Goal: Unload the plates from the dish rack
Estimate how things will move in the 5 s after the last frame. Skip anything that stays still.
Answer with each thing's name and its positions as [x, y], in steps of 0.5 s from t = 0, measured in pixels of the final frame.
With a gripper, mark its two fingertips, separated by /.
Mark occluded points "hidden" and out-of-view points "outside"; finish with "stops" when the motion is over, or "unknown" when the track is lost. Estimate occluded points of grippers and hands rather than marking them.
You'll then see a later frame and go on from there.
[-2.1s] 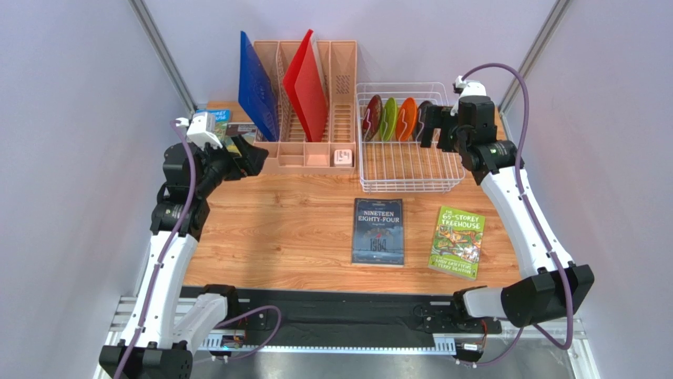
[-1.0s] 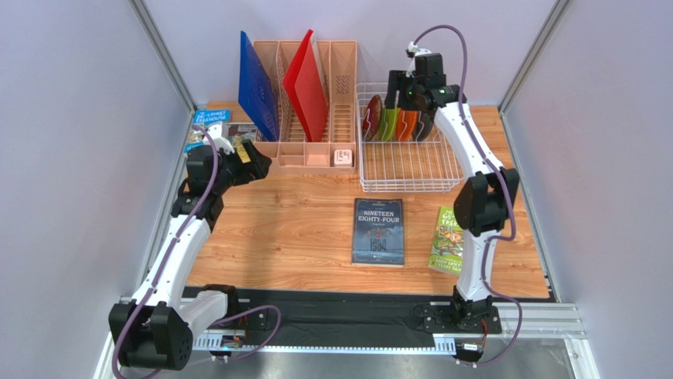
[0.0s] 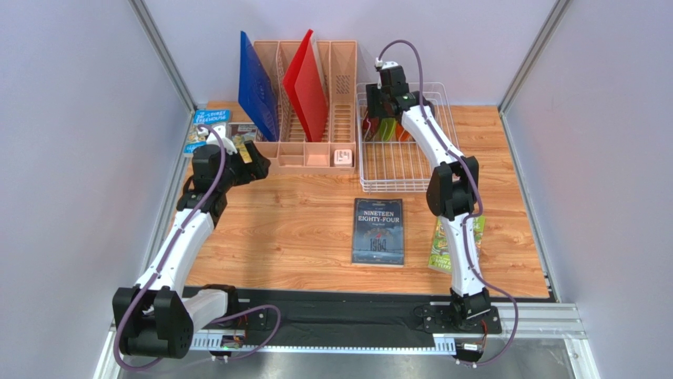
dark red floral plate: [372, 118] hidden hidden hidden hidden [362, 164] [340, 180] [336, 179] [318, 190] [288, 214] [280, 220]
robot's left gripper: [243, 167]/[268, 161] [241, 167]/[267, 161] [239, 167]/[265, 161] [240, 168]/[266, 162] [257, 166]/[279, 163] [279, 180]/[294, 177] [309, 191]/[319, 189] [325, 180]/[325, 180] [303, 191]/[303, 191] [271, 225]/[271, 225] [267, 226]/[267, 226]
robot's right gripper: [372, 113]/[388, 112] [378, 116]/[383, 115] [373, 109]/[376, 108] [381, 106]/[384, 105] [393, 110]/[397, 110] [372, 163]/[375, 163] [351, 177]/[353, 177] [350, 170]/[352, 170] [350, 170]/[365, 174] [382, 129]/[403, 133] [401, 119]/[423, 124]

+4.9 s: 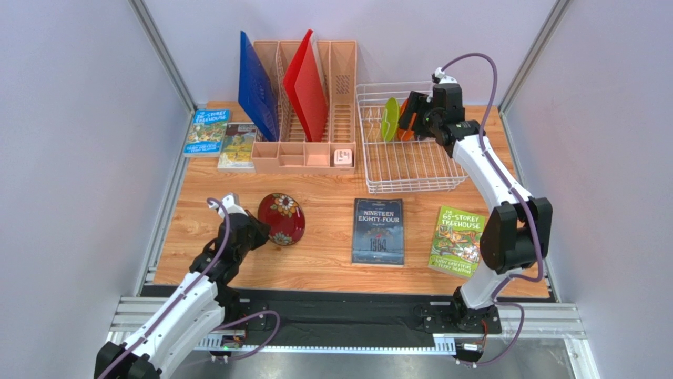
lime green plate: [390, 119] [390, 119] [390, 119] [390, 119] hidden hidden [366, 172] [354, 181] [349, 178] [305, 187] [279, 220]
robot's left gripper: [267, 226]/[267, 226] [263, 231]/[267, 228] [256, 241]/[270, 231] [247, 233]/[269, 219] [245, 217]/[270, 205] [260, 206]/[285, 200] [294, 196]/[314, 194] [329, 186]/[339, 184] [338, 178]/[338, 178] [281, 188]/[281, 188] [261, 224]/[261, 224]
robot's right gripper: [399, 121]/[421, 127] [398, 118]/[420, 122] [393, 109]/[411, 112] [399, 115]/[400, 115] [396, 115]/[397, 114] [416, 99]/[417, 99] [378, 175]/[379, 175] [367, 179]/[368, 179] [362, 175]/[373, 177] [394, 148]/[418, 152] [414, 115]/[440, 121]

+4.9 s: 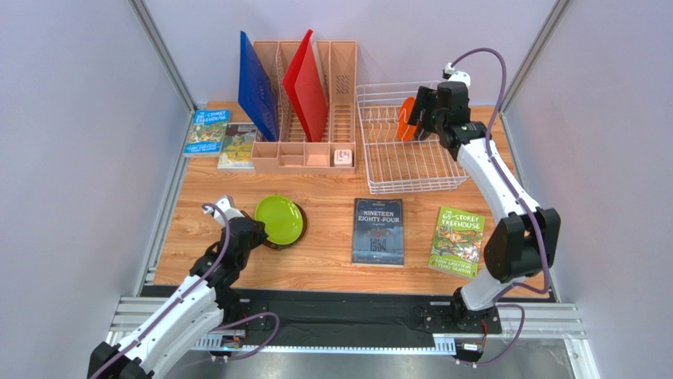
orange plate: [408, 118] [408, 118] [408, 118] [408, 118] hidden [417, 107] [379, 150] [366, 158] [337, 179] [292, 212] [276, 223]
robot's left gripper: [262, 223]/[262, 223] [256, 232]/[264, 226] [251, 235]/[268, 224] [271, 204]/[291, 200] [298, 175]/[321, 174] [332, 161]/[351, 161] [356, 151]/[366, 148] [360, 150]/[360, 150] [322, 166]/[322, 166] [275, 215]/[275, 215] [261, 223]/[261, 223]
robot's right gripper: [414, 115]/[440, 121] [412, 102]/[438, 107] [411, 105]/[430, 107] [420, 113]/[421, 113] [420, 108]/[421, 108] [435, 103]/[435, 103] [392, 154]/[392, 154] [386, 154]/[387, 154] [396, 139]/[415, 145] [407, 121]/[427, 127] [405, 120]/[424, 126]

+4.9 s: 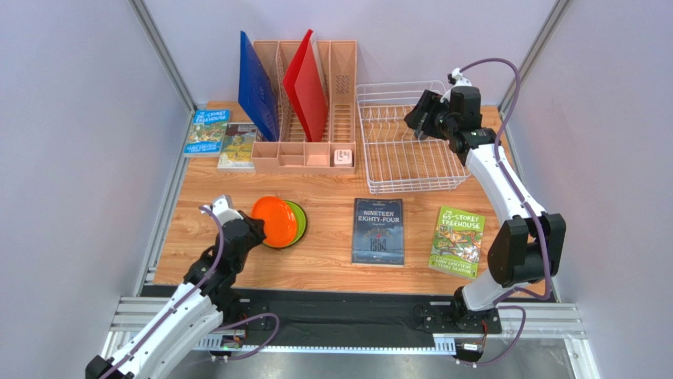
dark blue-grey plate: [425, 120] [425, 120] [425, 120] [425, 120] [425, 119] [425, 118] [426, 114] [430, 108] [431, 117] [402, 151] [385, 164]
robot's left gripper: [260, 221]/[260, 221] [255, 231]/[269, 222] [249, 225]/[271, 214] [280, 188]/[304, 185] [296, 184]/[319, 183] [302, 181]/[325, 181] [304, 179]/[327, 179] [303, 177]/[326, 177] [307, 175]/[330, 176] [313, 172]/[333, 174] [341, 167]/[355, 166]
robot's right gripper: [406, 119]/[424, 125] [412, 110]/[432, 117] [425, 105]/[445, 110] [430, 104]/[445, 106] [434, 116]/[437, 116] [433, 114]/[436, 114] [433, 114]/[436, 114] [449, 98]/[453, 98] [442, 117]/[446, 117] [409, 156]/[412, 157] [398, 162]/[400, 162]

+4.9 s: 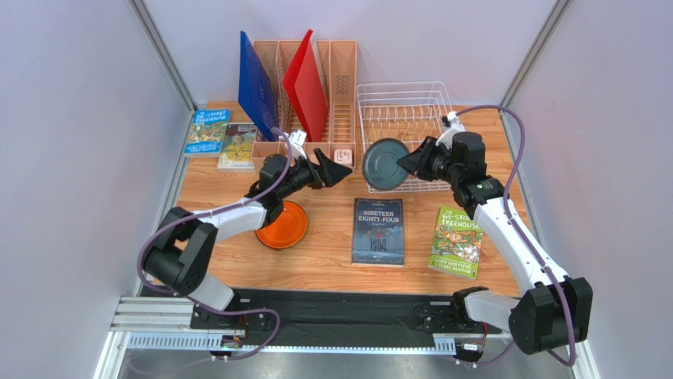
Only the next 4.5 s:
dark blue-grey plate: [386, 164] [381, 163] [374, 170] [350, 177] [303, 198] [281, 219] stops
robot's left gripper: [337, 171]/[352, 169] [365, 156]/[372, 155] [366, 155]/[367, 155] [343, 167]/[344, 167] [282, 190]/[282, 190] [264, 214]/[264, 214] [262, 218]/[268, 215] [249, 218]/[274, 208] [246, 176]/[276, 171] [250, 169]/[281, 170]
robot's right gripper: [399, 162]/[402, 163] [390, 162]/[392, 163] [387, 163]/[392, 165] [387, 152]/[399, 157] [406, 139]/[421, 144] [409, 138]/[425, 143] [407, 144]/[423, 148] [409, 152]/[427, 157] [429, 146]/[450, 149] [441, 148]/[465, 152]

